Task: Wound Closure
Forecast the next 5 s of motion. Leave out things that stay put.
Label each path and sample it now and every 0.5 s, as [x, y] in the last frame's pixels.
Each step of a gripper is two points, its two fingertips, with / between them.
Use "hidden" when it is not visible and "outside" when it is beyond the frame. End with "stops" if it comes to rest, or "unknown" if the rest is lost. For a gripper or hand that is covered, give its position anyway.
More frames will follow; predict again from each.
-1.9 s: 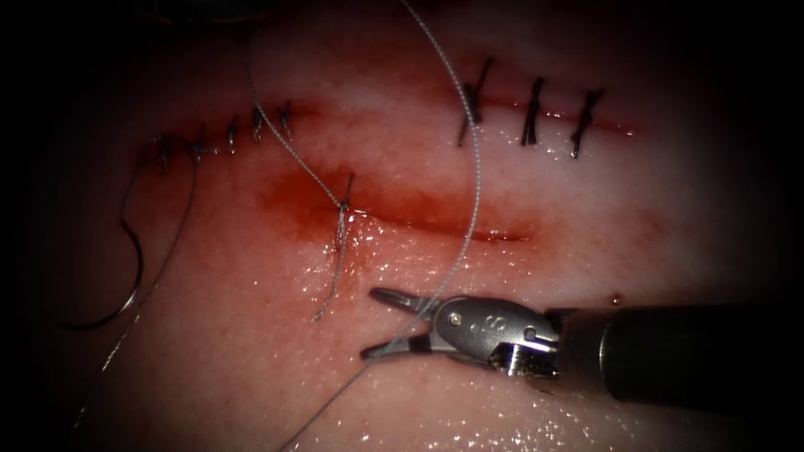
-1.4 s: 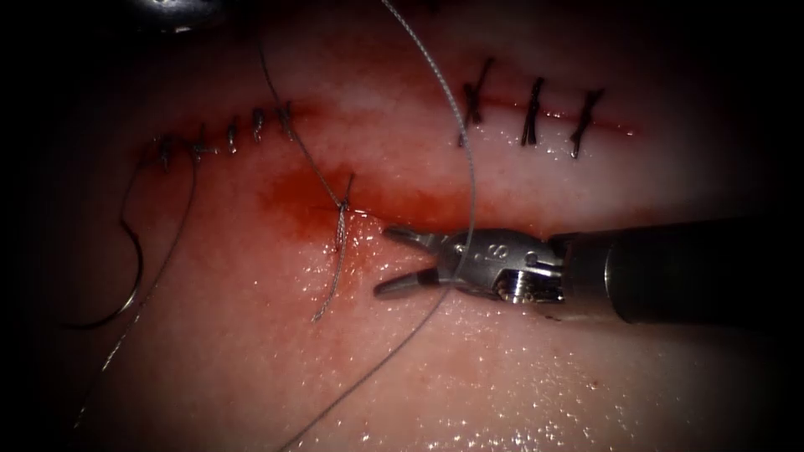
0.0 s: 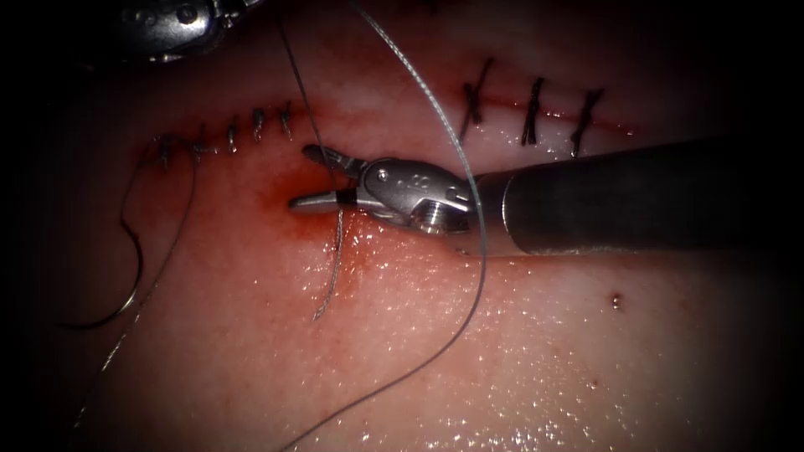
long grey suture thread: [475, 195] [483, 206] [497, 245] [551, 330] [612, 379] [635, 372] [644, 372] [631, 369] stops
short grey suture tail: [333, 286] [333, 286] [333, 286] [333, 286] [333, 286] [333, 286] [333, 286] [333, 286] [333, 286] [339, 286] [323, 264]
left gripper: [286, 0]/[294, 0] [310, 0]/[319, 0] [340, 30]/[350, 39] [459, 166]/[466, 189] [667, 361]/[669, 383] [627, 386]/[643, 441] [448, 332]/[477, 416] [300, 270]/[332, 343] [312, 280]/[339, 338] [329, 297]/[338, 314] [317, 267]/[321, 275]
right gripper: [303, 149]/[289, 205] [286, 173]/[280, 199] [312, 155]/[308, 184] [412, 92]/[400, 153] [479, 68]/[464, 130] [463, 74]/[453, 133] [432, 92]/[427, 150] [407, 109]/[402, 171] [403, 114]/[398, 178] [396, 123]/[391, 187] [376, 178]/[380, 243]

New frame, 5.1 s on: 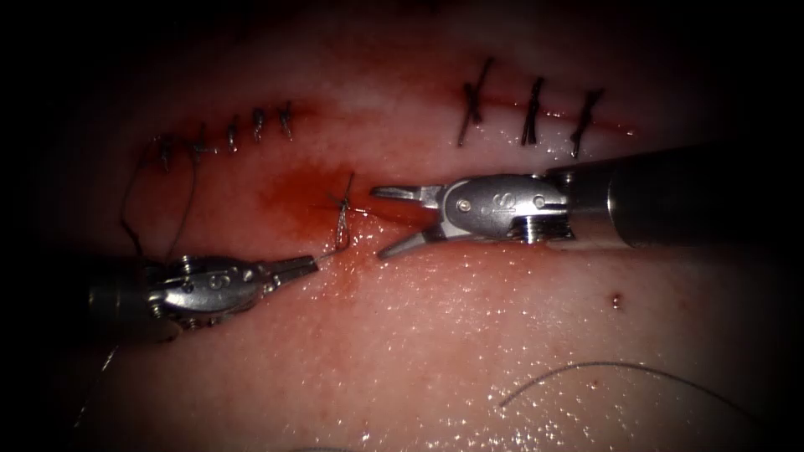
short grey suture tail: [319, 259] [314, 261] [315, 261] [319, 269] [307, 273] [209, 287] [118, 313] hidden hidden [78, 340] [78, 340]
left gripper: [313, 259]/[317, 267] [310, 261]/[314, 270] [313, 261]/[315, 271] [316, 267]/[319, 276] [301, 275]/[305, 284] [195, 297]/[199, 306] [104, 321]/[107, 330] outside outside [82, 303]/[97, 336] [112, 284]/[130, 325]
right gripper: [372, 191]/[378, 256] [323, 213]/[334, 272] [300, 202]/[310, 261] [286, 203]/[291, 251] [292, 204]/[292, 227] [342, 167]/[338, 232] [349, 166]/[343, 230] [345, 172]/[341, 235] [339, 177]/[338, 239] [336, 179]/[335, 241] [343, 175]/[340, 238]

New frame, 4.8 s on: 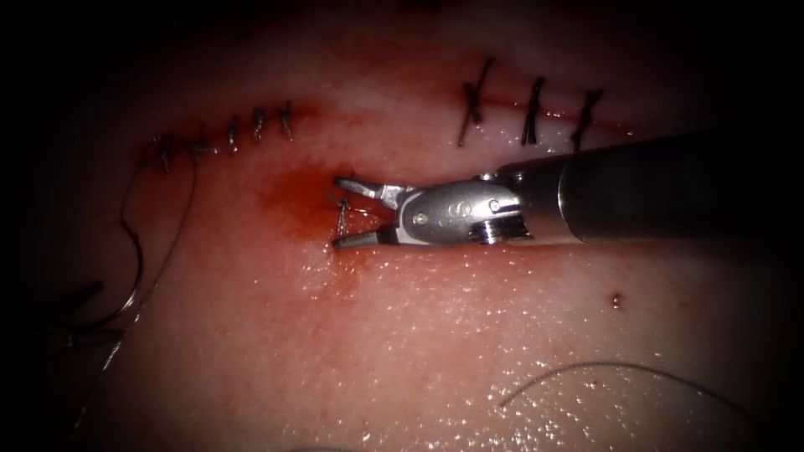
curved suture needle: [128, 293] [153, 273] [177, 254] [165, 221] [153, 189] [94, 225] hidden [176, 434] [286, 348] [387, 230] [386, 196]
needle's grey suture thread: [172, 249] [170, 252] [168, 255] [167, 239] [165, 222] [162, 222] [177, 238] [192, 226] [198, 176] [201, 138] [201, 138]
left gripper: [100, 286]/[122, 335] [129, 280]/[143, 311] [158, 274]/[163, 286] [143, 241]/[151, 256] [128, 209]/[138, 227] [65, 253]/[76, 270] outside outside outside [362, 230]/[377, 243] [364, 195]/[378, 206]
right gripper: [334, 181]/[332, 244] [357, 165]/[354, 230] [381, 149]/[376, 216] [447, 113]/[437, 180] [513, 76]/[498, 145] [510, 77]/[491, 146] [492, 88]/[474, 157] [492, 101]/[475, 168] [496, 124]/[479, 174] [493, 141]/[476, 175] [454, 144]/[427, 185]

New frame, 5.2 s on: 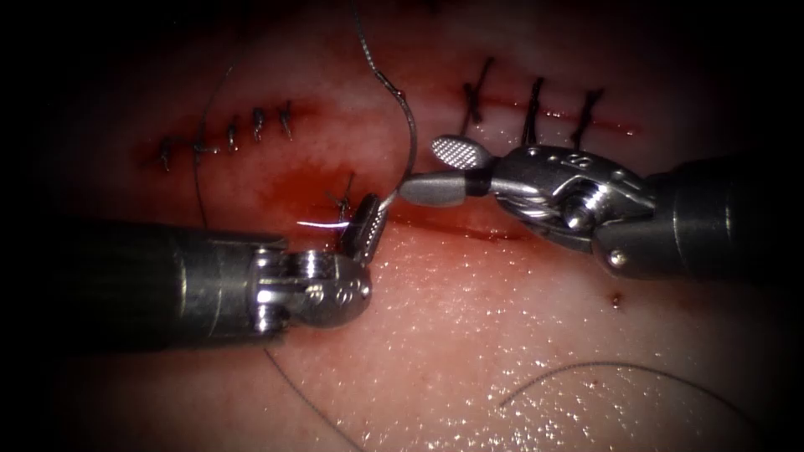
curved suture needle: [392, 196] [391, 200] [411, 200] [431, 200] [427, 208] [417, 219] [409, 221] [401, 220] [397, 222] [396, 225] [401, 220]
left gripper: [371, 196]/[383, 206] [369, 200]/[383, 210] [372, 195]/[400, 237] [375, 190]/[417, 264] [398, 193]/[429, 255] [426, 196]/[440, 237] [430, 202]/[437, 228] [427, 208]/[431, 220] [424, 212]/[427, 219] [421, 213]/[425, 222] [413, 195]/[420, 212]
right gripper: [433, 146]/[401, 190] [408, 119]/[377, 143] [415, 123]/[397, 145] [422, 126]/[417, 148] [415, 134]/[413, 156] [404, 144]/[404, 165] [398, 139]/[397, 178] [394, 130]/[391, 192] [387, 134]/[383, 187] [380, 145]/[375, 170] [386, 145]/[381, 164]

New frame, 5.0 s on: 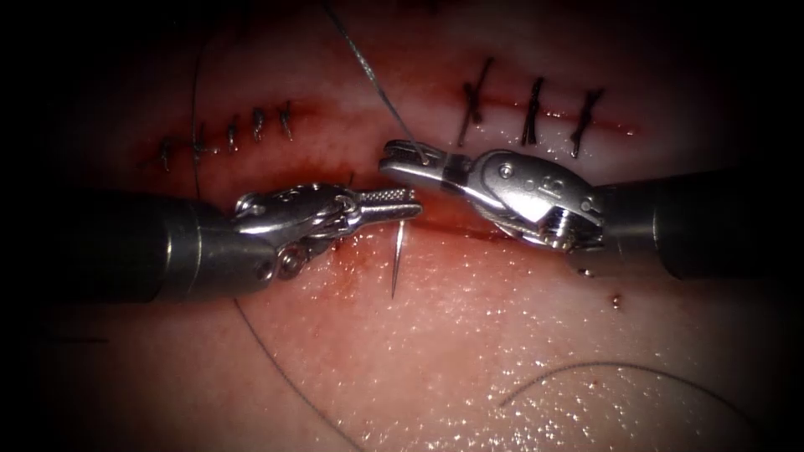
curved suture needle: [401, 222] [405, 190] [409, 158] [405, 146] [404, 140] [404, 133] [398, 140] [399, 141] [392, 159] [385, 191] [388, 202]
left gripper: [415, 195]/[421, 210] [385, 204]/[406, 249] [356, 214]/[390, 289] [382, 251]/[388, 264] [391, 256]/[394, 265] [381, 248]/[387, 265] [382, 249]/[388, 265] [383, 248]/[390, 264] [388, 243]/[394, 259] [386, 240]/[393, 257] [390, 249]/[396, 268]
right gripper: [386, 147]/[381, 166] [388, 123]/[382, 141] [389, 98]/[384, 117] [384, 90]/[379, 107] [382, 86]/[378, 104] [382, 81]/[378, 100] [375, 93]/[371, 110] [375, 94]/[371, 111] [370, 117]/[366, 135] [364, 153]/[361, 170] [369, 163]/[367, 179]

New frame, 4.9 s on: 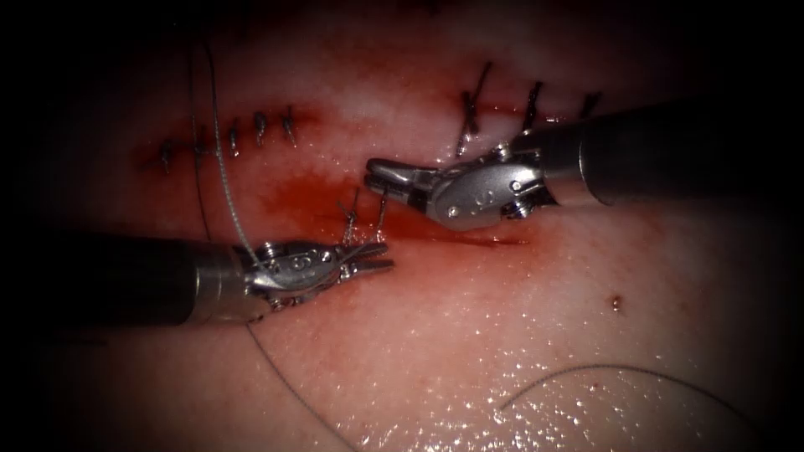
curved suture needle: [387, 205] [397, 186] [396, 180] [395, 177] [394, 178] [390, 200] [385, 229] [390, 233] [394, 231] [394, 228] [392, 213]
left gripper: [387, 247]/[393, 265] [407, 256]/[413, 285] [396, 266]/[402, 287] [387, 273]/[392, 290] [384, 276]/[388, 291] [381, 277]/[386, 292] [378, 279]/[382, 294] stops
right gripper: [368, 164]/[366, 181] [377, 151]/[373, 167] [373, 137]/[368, 153] [372, 126]/[365, 141] [374, 124]/[367, 138] [368, 146]/[361, 159] [365, 178]/[356, 191] [371, 171]/[357, 198] [370, 159]/[354, 200] [367, 142]/[354, 183] [377, 146]/[371, 159]

